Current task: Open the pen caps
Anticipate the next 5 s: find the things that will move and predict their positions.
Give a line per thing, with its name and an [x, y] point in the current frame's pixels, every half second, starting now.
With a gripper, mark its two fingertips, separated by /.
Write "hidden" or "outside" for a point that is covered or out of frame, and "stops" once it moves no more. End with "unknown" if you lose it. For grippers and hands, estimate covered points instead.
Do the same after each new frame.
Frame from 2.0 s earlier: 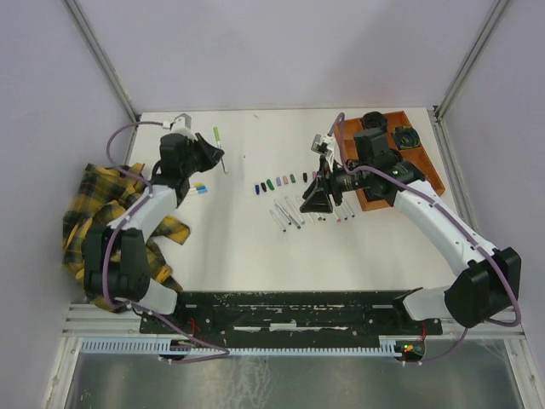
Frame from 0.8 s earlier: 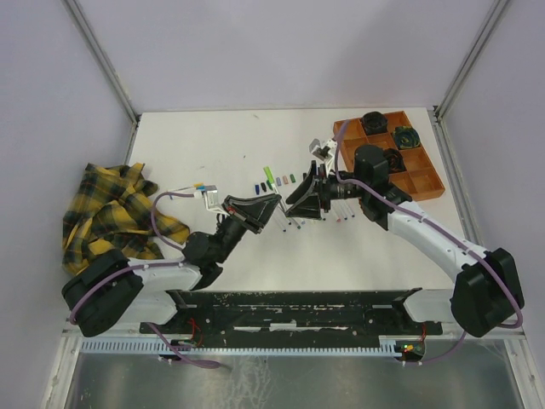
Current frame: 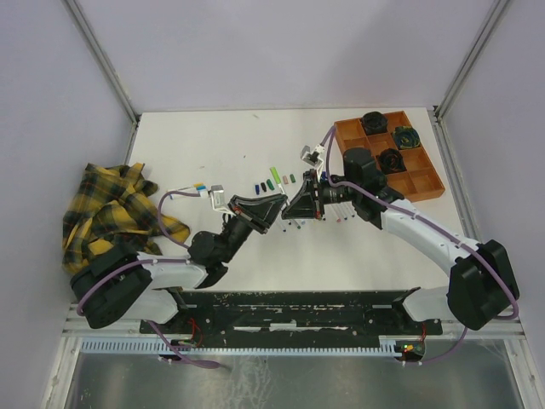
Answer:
white pen body with green end: [283, 193] [284, 194] [283, 194] [282, 194] [279, 191] [278, 198] [272, 214] [268, 224] stops
light green pen cap: [275, 174] [273, 176] [271, 174] [270, 173] hidden hidden hidden hidden hidden hidden [242, 192]
robot's left gripper: [285, 194]/[285, 194] [272, 185]/[282, 189] [273, 176]/[280, 175] [276, 173]/[277, 173] [223, 117]/[224, 116] [233, 177]/[234, 176] [238, 202]/[239, 202] [239, 197]/[240, 197] [240, 195]/[242, 193] [241, 194]/[247, 191] [234, 189]/[242, 185]
robot's right gripper: [282, 214]/[282, 214] [284, 215]/[284, 215] [286, 216]/[286, 216] [285, 214]/[285, 214] [284, 214]/[284, 214] [287, 217]/[287, 217] [281, 233]/[281, 233] [276, 241]/[276, 241] [276, 237]/[279, 235] [275, 236]/[279, 234] [275, 234]/[280, 231]

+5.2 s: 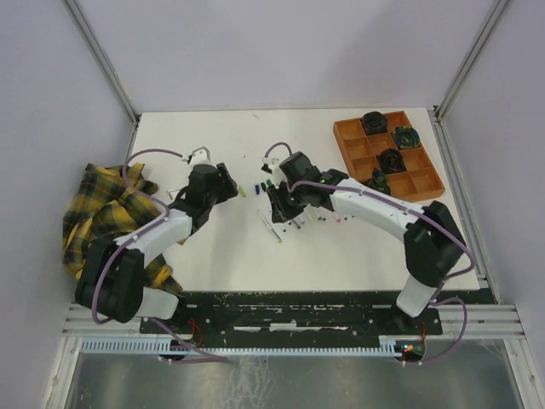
white pen body with yellow end: [184, 187] [184, 187] [184, 187] [184, 187] [187, 194] [193, 201] [198, 203] [199, 204] [199, 204] [197, 204] [195, 204]
white pen body with blue end: [188, 194] [188, 194] [188, 194] [188, 194] [192, 200] [200, 206] [208, 206] stops
white pen with bright blue cap: [187, 191] [187, 191] [187, 191] [187, 191] [190, 197] [198, 202] [203, 202] stops
robot's left gripper: [217, 189]/[233, 183] [189, 183]/[199, 174] [168, 169]/[185, 170] [173, 173]/[173, 173] [179, 186]/[179, 186] [189, 203]/[189, 203] [193, 209]/[194, 208] [188, 199]/[195, 197] [194, 206]/[200, 204] [195, 209]/[199, 207] [194, 208]/[197, 208]
robot's right gripper: [274, 220]/[279, 216] [287, 216]/[290, 212] [288, 222]/[289, 217] stops

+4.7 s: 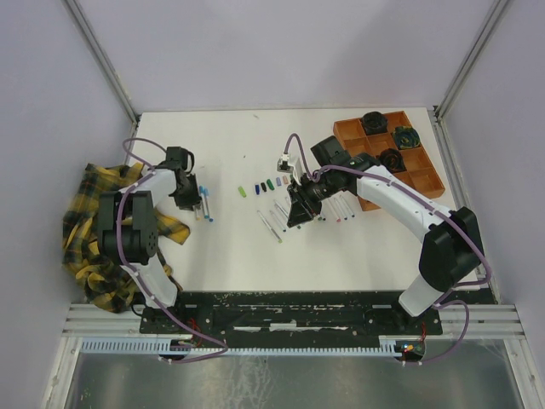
white pen body with yellow end: [196, 204] [193, 204] [191, 166] [226, 185] [261, 196] [280, 202] [282, 202] [281, 203] [280, 204] [276, 205] [275, 208]
yellow pen cap: hidden hidden [185, 148] [213, 168] [251, 178] [271, 184] [273, 185] [271, 186] [271, 186] hidden hidden
robot's left gripper: [193, 209]/[198, 208] [194, 207]/[194, 207] [191, 162]/[191, 162] [229, 188]/[229, 188] [275, 205]/[275, 205] [286, 208]/[286, 208] [279, 201]/[285, 208] [272, 181]/[284, 190] [280, 187]/[282, 188] [273, 163]/[273, 163] [232, 116]/[232, 116]
robot's right gripper: [288, 224]/[290, 220] [288, 224]/[289, 221] [294, 221]/[295, 205] [291, 221]/[291, 199] [282, 224]/[281, 205] [278, 224]/[279, 214] [278, 219]/[279, 217] [281, 222]/[281, 220] [283, 227]/[282, 225] [275, 212]/[275, 210] [275, 227]/[275, 225]

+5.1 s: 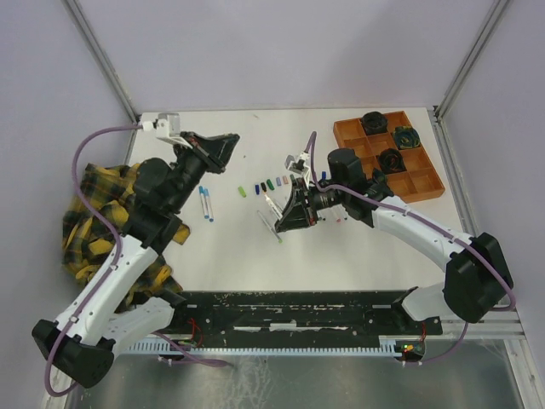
white pen body with yellow end: [275, 209] [276, 210] [276, 212] [276, 212] [276, 212] [275, 212] [256, 222] [261, 233] stops
robot's left gripper: [235, 134]/[235, 134] [234, 194]/[234, 194] [227, 209]/[227, 209] [232, 195]/[232, 195] [230, 197]/[234, 195] [223, 196]/[231, 193] [204, 212]/[217, 207] [197, 218]/[214, 211] [200, 207]/[210, 203] [206, 203]/[212, 201] [207, 207]/[211, 206]
robot's right gripper: [276, 227]/[275, 226] [278, 229]/[278, 228] [279, 231]/[279, 229] [279, 231]/[279, 229] [279, 230]/[279, 228] [278, 229]/[278, 228] [262, 236]/[264, 234] [264, 239]/[269, 236] [261, 239]/[268, 234] [271, 209]/[276, 203] [276, 214]/[281, 209]

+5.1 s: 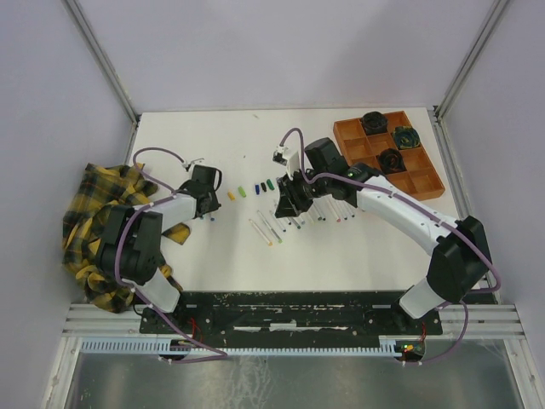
white pen body with blue end: [209, 206] [222, 202] [250, 199] [267, 204] [270, 202] [270, 201] [269, 207] [270, 209] [260, 195] [255, 220] [251, 232]
light blue pen cap: hidden hidden [246, 180] [263, 184] [267, 182] [265, 181] hidden hidden [249, 158] [214, 149] [214, 199]
robot's left gripper: [208, 206]/[211, 205] [216, 198]/[216, 198] [252, 202]/[252, 202] [269, 205]/[269, 205] [271, 204]/[271, 204] [262, 183]/[272, 190] [268, 176]/[274, 179] [272, 182]/[274, 183] [257, 159]/[257, 159] [214, 131]/[214, 131] [213, 197]/[213, 197]
robot's right gripper: [276, 214]/[281, 209] [277, 219]/[282, 211] [276, 222]/[278, 208] [269, 221]/[269, 207] [267, 222]/[268, 218] [267, 220]/[267, 220] [268, 224]/[268, 224] [270, 225]/[270, 225] [261, 211]/[261, 211] [261, 235]/[261, 235] [259, 249]/[259, 249]

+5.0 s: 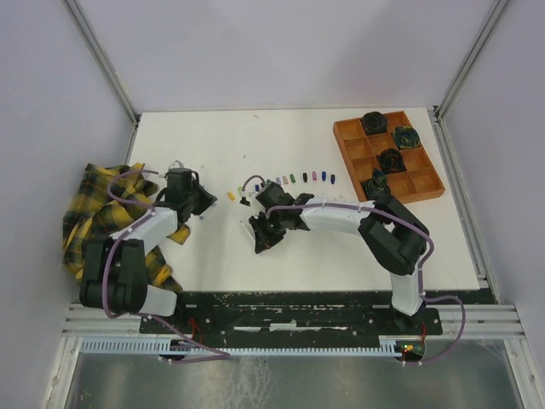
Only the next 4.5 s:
white pen with bright blue cap: [202, 203] hidden [202, 203] [202, 203] [202, 203] [212, 199] [238, 194] [256, 199] [266, 201] [269, 201]
robot's left gripper: [214, 199]/[214, 199] [220, 204]/[221, 203] [217, 205]/[221, 203] [196, 197]/[209, 192] [198, 206]/[203, 204] [205, 205]/[205, 205] [242, 203]/[242, 203] [260, 203]/[260, 203] [271, 206]/[271, 206] [265, 197]/[272, 202]
robot's right gripper: [259, 249]/[259, 249] [260, 249]/[263, 247] [259, 250]/[265, 247] [255, 236]/[261, 231] [264, 232]/[268, 227] [266, 234]/[269, 228] [275, 227]/[276, 213] [270, 219]/[271, 207] [267, 223]/[268, 215] [267, 221]/[267, 221]

